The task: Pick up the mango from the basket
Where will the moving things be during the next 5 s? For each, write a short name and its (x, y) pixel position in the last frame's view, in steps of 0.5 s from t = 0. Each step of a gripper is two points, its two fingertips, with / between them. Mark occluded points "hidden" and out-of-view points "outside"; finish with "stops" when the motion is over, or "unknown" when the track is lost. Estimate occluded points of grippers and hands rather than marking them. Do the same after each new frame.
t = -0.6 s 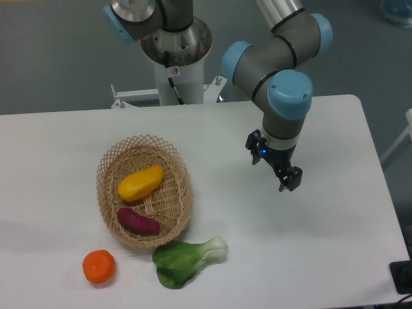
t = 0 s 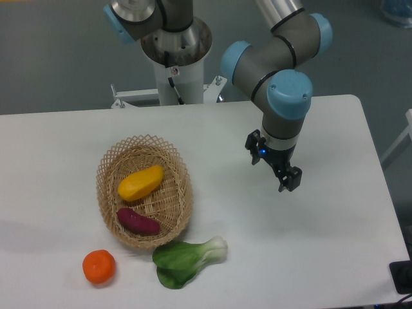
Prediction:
yellow mango: (140, 183) (140, 183) (140, 183) (140, 183) (140, 183) (140, 183) (139, 183) (137, 185) (134, 186) (148, 188) (178, 188)
gripper: (281, 188)/(256, 163) (272, 193)/(244, 170) (250, 198)/(220, 177) (185, 191)/(157, 170) (157, 180)/(132, 159) (156, 180)/(131, 159) (157, 182)/(132, 162) (154, 186)/(129, 167) (146, 183)/(137, 176) (156, 185)/(148, 180) (184, 186)/(175, 181)

